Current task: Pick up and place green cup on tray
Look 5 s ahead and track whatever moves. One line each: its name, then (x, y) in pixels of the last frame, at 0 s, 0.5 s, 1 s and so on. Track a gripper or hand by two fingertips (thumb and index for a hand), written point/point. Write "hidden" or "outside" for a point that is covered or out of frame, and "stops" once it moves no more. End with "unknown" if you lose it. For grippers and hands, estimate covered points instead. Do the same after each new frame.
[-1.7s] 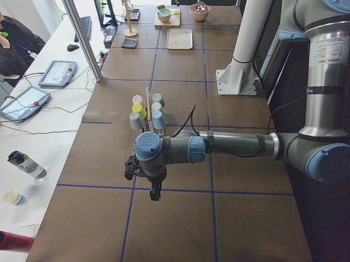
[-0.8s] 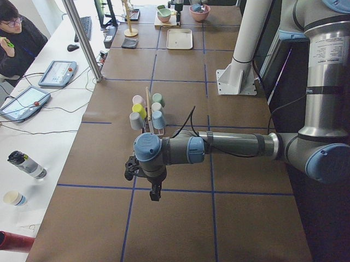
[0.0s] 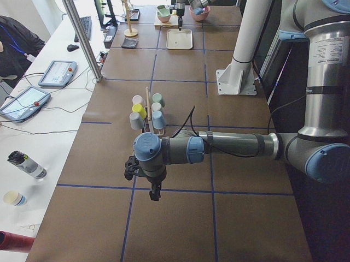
cream tray: (179, 39) (180, 40) (181, 41) (179, 42) (173, 44) (171, 57) (169, 70) (171, 75) (174, 78) (176, 80) (176, 80)
person's hand: outside outside outside (9, 44)/(5, 42) (16, 40)/(9, 40) outside outside outside outside outside outside
robot's right gripper: (181, 29)/(180, 27) (181, 30)/(180, 29) (180, 29)/(180, 29) (179, 28)/(179, 28) (175, 31)/(175, 30) (170, 42)/(170, 42) (170, 56)/(170, 56) (175, 64)/(175, 63) (177, 65)/(177, 65) (177, 65)/(177, 65) (175, 64)/(175, 62)

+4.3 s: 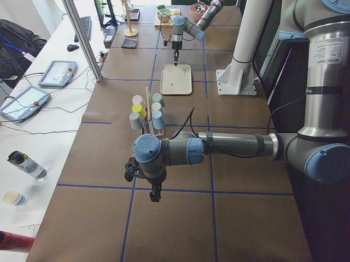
robot's left gripper: (159, 197)/(162, 176) (159, 197)/(163, 176) (157, 194)/(161, 174) (155, 190)/(160, 171) (145, 186)/(153, 167) (141, 182)/(150, 164) (135, 176)/(145, 159) (119, 145)/(134, 133) (124, 109)/(140, 103) (144, 86)/(159, 84) (149, 81)/(163, 86)
robot's right gripper: (177, 65)/(177, 65) (176, 65)/(176, 64) (169, 57)/(170, 53) (160, 35)/(160, 30) (167, 14)/(164, 8) (182, 3)/outside (184, 0)/outside stops

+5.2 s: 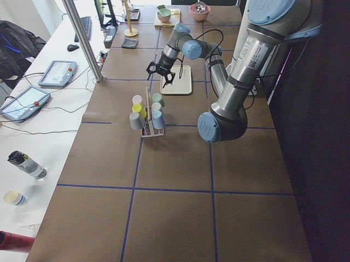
green cup: (159, 100) (159, 100) (159, 100) (159, 100) (159, 100) (159, 100) (159, 100) (158, 100) (158, 99) (157, 97) (157, 92)
robot's left gripper: (149, 81)/(163, 88) (152, 81)/(164, 90) (157, 83)/(167, 92) (157, 86)/(166, 95) (155, 90)/(164, 99) (154, 95)/(164, 103) (153, 99)/(162, 108) (153, 101)/(161, 110) (153, 102)/(159, 108) (152, 99)/(158, 105) (151, 95)/(157, 102)

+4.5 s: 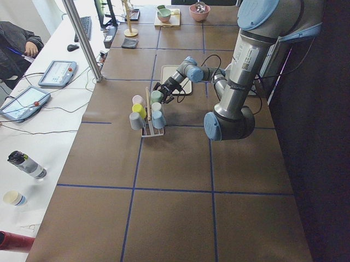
green cup: (157, 98) (157, 92) (157, 86) (157, 81) (165, 79) (168, 75) (171, 72) (171, 74) stops
person's hand: (26, 52)/(28, 55) (30, 51)/(33, 54) (34, 50)/(37, 53) (38, 49)/(41, 51) outside outside outside outside outside outside outside
robot's left gripper: (152, 99)/(158, 106) (151, 95)/(157, 102) (151, 92)/(157, 99) (152, 81)/(158, 89) (158, 78)/(166, 84) (163, 73)/(170, 75) (163, 71)/(170, 68) (164, 73)/(170, 70) stops

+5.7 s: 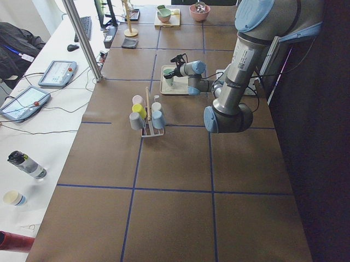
robot's left gripper: (165, 76)/(172, 72) (165, 76)/(172, 71) (169, 75)/(177, 71) (170, 74)/(179, 69) (169, 66)/(178, 61) (163, 68)/(173, 63) (159, 73)/(171, 70) (146, 83)/(161, 83) (129, 118)/(144, 111) (133, 169)/(144, 154) (159, 201)/(165, 181)

